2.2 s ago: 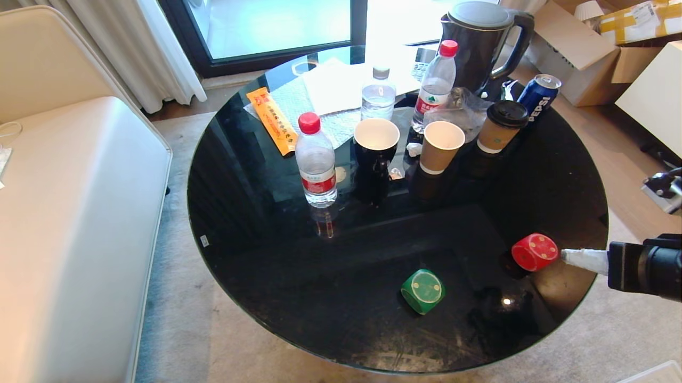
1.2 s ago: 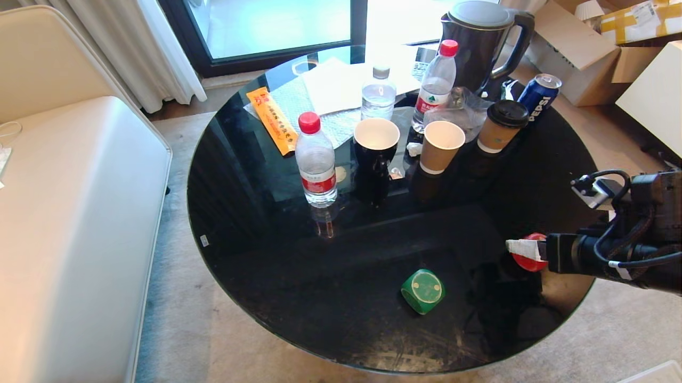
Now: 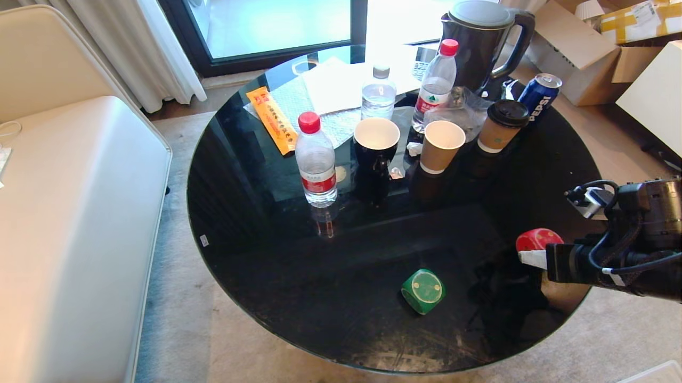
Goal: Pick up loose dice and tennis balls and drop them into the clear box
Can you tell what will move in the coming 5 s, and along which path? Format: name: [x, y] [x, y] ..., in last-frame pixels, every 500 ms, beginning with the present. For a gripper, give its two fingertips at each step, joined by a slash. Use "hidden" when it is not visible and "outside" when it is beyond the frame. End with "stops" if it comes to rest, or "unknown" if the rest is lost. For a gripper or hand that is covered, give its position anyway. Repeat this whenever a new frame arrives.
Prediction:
red die: [539, 247] [553, 268] [544, 267] [541, 267] [556, 264] [572, 262] hidden hidden hidden hidden hidden
robot's right gripper: [525, 255]/[550, 254] [541, 280]/[569, 281] [521, 274]/[556, 275] [515, 260]/[562, 262] [524, 257]/[551, 258] [584, 247]/[617, 250] outside outside outside stops

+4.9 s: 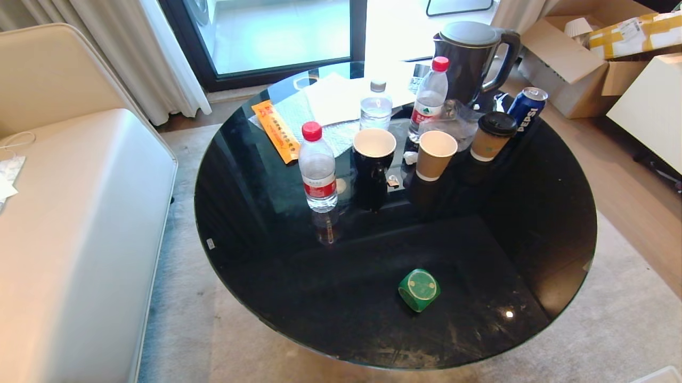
yellow-green tennis ball: hidden hidden hidden hidden hidden hidden hidden hidden [594, 352] [527, 314] [471, 284]
yellow-green tennis ball: hidden hidden hidden hidden hidden hidden hidden hidden [612, 382] [548, 342] [493, 311]

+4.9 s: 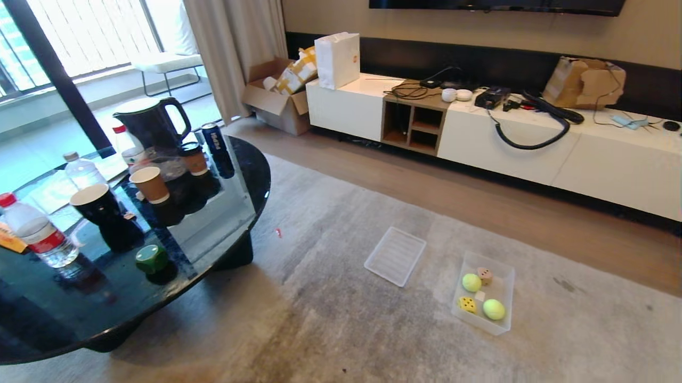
yellow-green tennis ball: [471, 282] [469, 290] [468, 299] [467, 300] [469, 289] [471, 278] [475, 263] [480, 248] [488, 235] [495, 221] [505, 206]
yellow-green tennis ball: [493, 309] [493, 318] [492, 328] [492, 330] [493, 320] [495, 309] [498, 295] [503, 282] [510, 269] [517, 256] [527, 245]

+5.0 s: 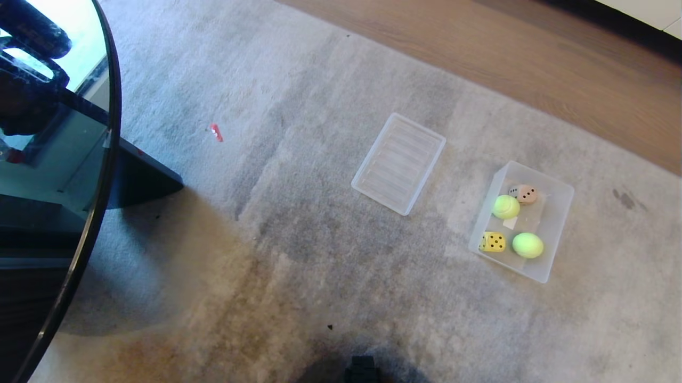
red die: hidden hidden hidden hidden [613, 222] [587, 216] [540, 205] [519, 200] stops
yellow-green tennis ball: [505, 206] [519, 193] [524, 190] [528, 187] [530, 185] [530, 185] [528, 180] stops
yellow-green tennis ball: [527, 245] [539, 234] [544, 231] [547, 229] [549, 228] [549, 228] [546, 230] [540, 236] stops
robot's right gripper: outside outside outside outside [637, 233]/[672, 245] [578, 190]/[601, 203] [554, 196]/[579, 211] [549, 193]/[584, 214] [593, 168]/[619, 183] outside outside

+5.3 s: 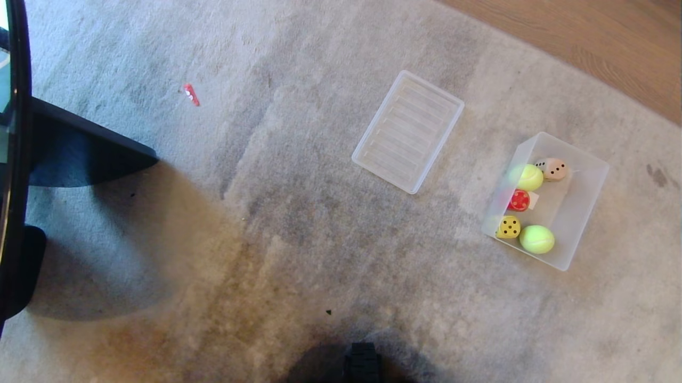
red die: [518, 200] [518, 200] [518, 200] [518, 200] [517, 201] [516, 201] [503, 213] [493, 225] [484, 238] [478, 252] [471, 266]
yellow-green tennis ball: [527, 177] [527, 177] [527, 177] [527, 177] [526, 178] [525, 179] [513, 191] [500, 206] [489, 220] [482, 235] [476, 250]
yellow-green tennis ball: [537, 239] [537, 239] [537, 239] [537, 239] [536, 240] [535, 240] [524, 249] [514, 260] [505, 270] [499, 283] [494, 295]

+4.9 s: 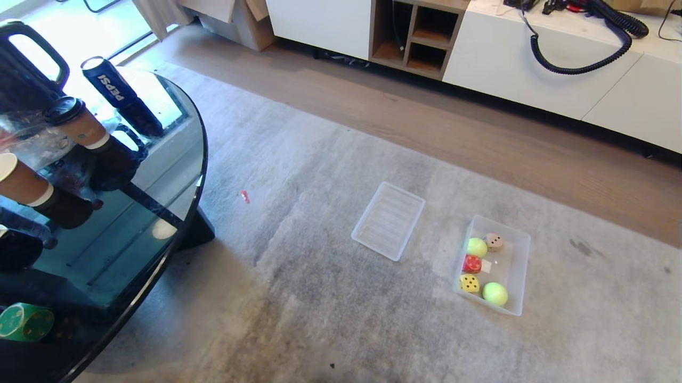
red die: [472, 264] [468, 278] [465, 294] [463, 308] [461, 317] [466, 322] [477, 327] [487, 332] hidden hidden hidden
yellow-green tennis ball: [476, 248] [471, 262] [468, 278] [465, 293] [464, 302] [469, 307] [480, 311] [496, 319] [571, 366] hidden hidden
yellow-green tennis ball: [494, 294] [491, 307] [488, 320] [487, 335] [486, 345] [491, 350] [502, 357] [513, 363] hidden hidden hidden

